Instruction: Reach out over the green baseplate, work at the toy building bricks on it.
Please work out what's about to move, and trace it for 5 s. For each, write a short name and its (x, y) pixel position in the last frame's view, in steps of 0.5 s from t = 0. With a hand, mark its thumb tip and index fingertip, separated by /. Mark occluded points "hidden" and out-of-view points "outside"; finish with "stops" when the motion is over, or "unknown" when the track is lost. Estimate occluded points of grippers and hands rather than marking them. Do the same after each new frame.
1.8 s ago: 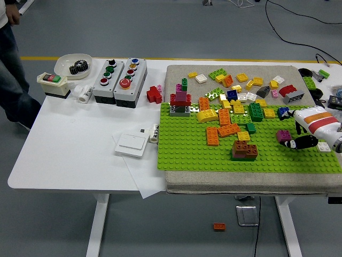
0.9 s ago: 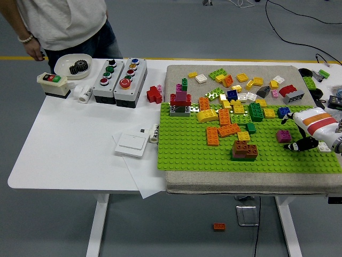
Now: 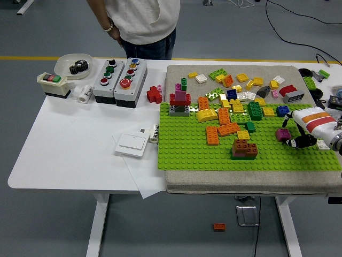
magenta square brick: (283, 134) (283, 134) (283, 134) (282, 134) (280, 132) (275, 133) (263, 141) (261, 144) (256, 146) (254, 146) (254, 147)
white five-fingered robot hand: (283, 141)/(283, 127) (282, 141)/(283, 128) (282, 142)/(283, 128) (281, 140)/(283, 127) (278, 139)/(281, 126) (273, 140)/(275, 127) (262, 148)/(263, 135) (259, 151)/(261, 137) (256, 153)/(257, 139) (253, 154)/(254, 139) (251, 154)/(252, 140)
human hand (with bracelet) on the left: (121, 43)/(121, 47) (138, 40)/(139, 43) (156, 13)/(156, 16) (153, 29)/(153, 33) (151, 43)/(152, 47) (151, 43)/(152, 48) (151, 43)/(151, 48) (143, 15)/(144, 18) outside outside outside

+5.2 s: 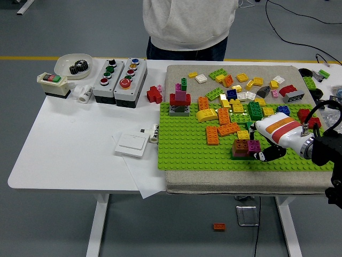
white five-fingered robot hand: (251, 155)/(252, 140) (249, 158)/(248, 135) (250, 155)/(250, 132) (250, 153)/(251, 130) (248, 153)/(248, 127) (244, 146)/(243, 114) (243, 153)/(244, 129) (243, 158)/(243, 142) (242, 160)/(241, 147) (240, 161)/(240, 150) (238, 163)/(238, 153)

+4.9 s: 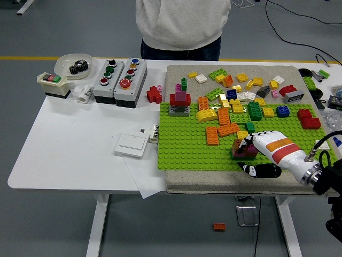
blue square brick: (283, 111) (283, 111) (283, 111) (283, 111) (283, 111) (283, 111) (285, 111) (285, 123) (284, 131) stops
long dark green brick: (255, 111) (255, 111) (255, 111) (255, 111) (255, 111) (255, 111) (255, 111) (255, 111) (255, 111) (259, 111) (279, 109)
white five-fingered robot hand: (238, 163)/(238, 153) (238, 163)/(239, 153) (238, 161)/(240, 150) (244, 150)/(244, 134) (261, 128)/(263, 104) (277, 110)/(287, 79) (290, 109)/(300, 81) (294, 113)/(302, 85) (290, 124)/(292, 97) (284, 134)/(285, 112) (280, 138)/(280, 118)
human hand (with wristwatch) on the right: outside outside outside (133, 6)/(139, 8) outside (171, 21)/(177, 25) (248, 84)/(259, 85) (278, 120)/(293, 122) (264, 108)/(284, 111) (254, 104)/(273, 108) (278, 102)/(291, 107)

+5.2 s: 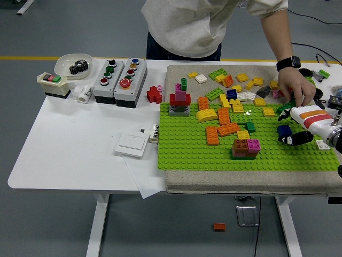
blue square brick: (284, 131) (284, 131) (285, 132) (286, 132) (284, 128) (282, 126) (278, 123) (267, 128) (256, 138) (255, 141) (247, 157)
flat yellow square brick: (268, 112) (268, 112) (268, 112) (271, 110) (266, 119) stops
flat yellow square brick: (238, 108) (238, 108) (238, 108) (238, 108) (238, 108) (237, 107) (239, 107) (243, 110) stops
white five-fingered robot hand: (278, 139)/(278, 120) (279, 139)/(281, 123) (279, 139)/(283, 126) (280, 136)/(286, 126) (278, 132)/(286, 121) (276, 131)/(285, 119) (272, 128)/(281, 116) (264, 133)/(270, 120) (255, 144)/(258, 129) (255, 146)/(258, 132) (255, 146)/(257, 133)
human hand (with wristwatch) on the right: (287, 102)/(298, 106) (275, 101)/(285, 104) (261, 109)/(273, 109) (265, 108)/(276, 108) (235, 101)/(254, 108) (230, 103)/(244, 108) (234, 103)/(244, 106) (247, 105)/(257, 107) (254, 104)/(268, 106) (251, 102)/(264, 105) (250, 102)/(262, 106)

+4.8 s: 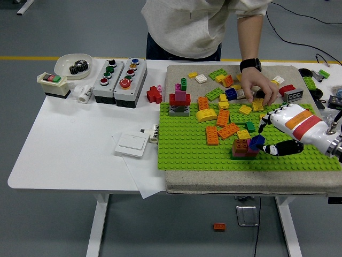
blue square brick: (256, 142) (233, 179) (254, 212) hidden hidden hidden hidden hidden hidden hidden hidden
yellow and orange stacked brick: (228, 81) (228, 81) (228, 81) (228, 81) (229, 81) (258, 107) (284, 132) (287, 134) stops
white five-fingered robot hand: (256, 146)/(259, 132) (252, 147)/(254, 133) (259, 136)/(263, 123) (274, 127)/(280, 114) (288, 124)/(295, 111) (295, 124)/(301, 110) (299, 124)/(306, 110) (294, 132)/(299, 117) (287, 138)/(291, 122) (285, 140)/(288, 125) (283, 142)/(286, 127)
human hand (with wristwatch) on the right: (251, 102)/(263, 105) (248, 102)/(260, 107) (248, 98)/(255, 102) (237, 87)/(239, 91) (227, 78)/(229, 83) (255, 102)/(261, 108) (285, 122)/(295, 132) (252, 79)/(258, 85) (211, 39)/(212, 43) outside outside

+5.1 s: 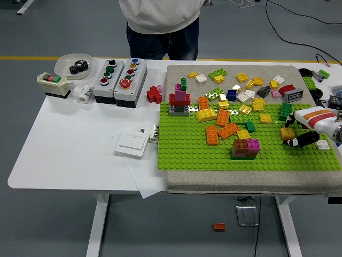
white five-fingered robot hand: (283, 142)/(286, 127) (281, 143)/(285, 127) (282, 141)/(288, 128) (282, 139)/(289, 128) (282, 139)/(289, 128) (282, 134)/(290, 126) (281, 135)/(289, 127) (277, 138)/(286, 129) (279, 142)/(287, 129) stops
human hand (with wristwatch) on the right: outside outside outside (196, 6)/(194, 9) (166, 14)/(170, 15) (87, 19)/(91, 19) (26, 39)/(31, 41) outside outside outside outside

